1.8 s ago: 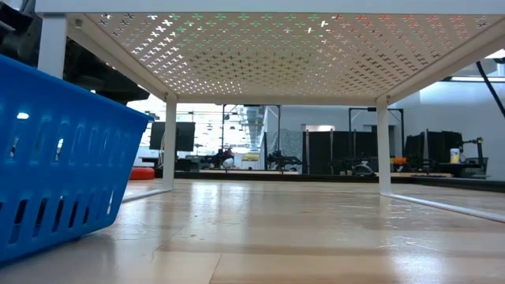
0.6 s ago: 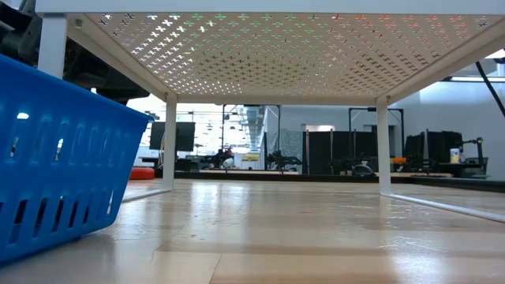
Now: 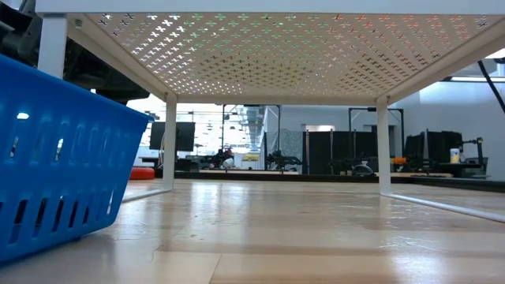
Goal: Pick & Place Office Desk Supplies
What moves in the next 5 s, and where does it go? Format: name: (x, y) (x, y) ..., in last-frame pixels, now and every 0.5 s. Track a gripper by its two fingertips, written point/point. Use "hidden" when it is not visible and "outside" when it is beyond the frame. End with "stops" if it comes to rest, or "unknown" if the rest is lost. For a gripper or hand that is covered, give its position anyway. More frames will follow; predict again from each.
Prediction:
left gripper: (149, 95)/(144, 90) (149, 95)/(144, 90) (148, 97)/(143, 91) (148, 98)/(142, 93) (148, 99)/(142, 93) (147, 97)/(142, 92) (146, 91)/(140, 86) (145, 90)/(140, 84) (133, 97)/(122, 90) (123, 102)/(109, 94) outside

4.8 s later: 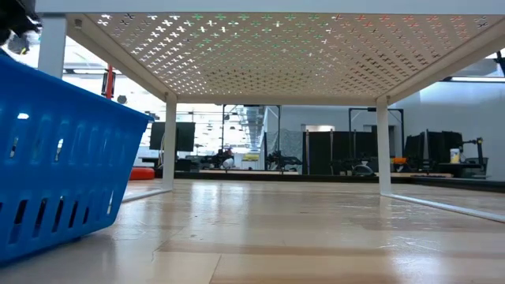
blue plastic basket: (54, 156) (54, 156) (54, 156) (54, 156) (49, 148) (41, 136) hidden hidden hidden hidden hidden

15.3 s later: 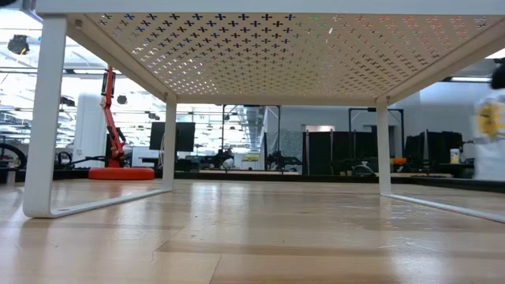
left gripper: outside outside outside (120, 47)/(114, 41) (119, 74)/(114, 68) outside outside outside outside outside outside

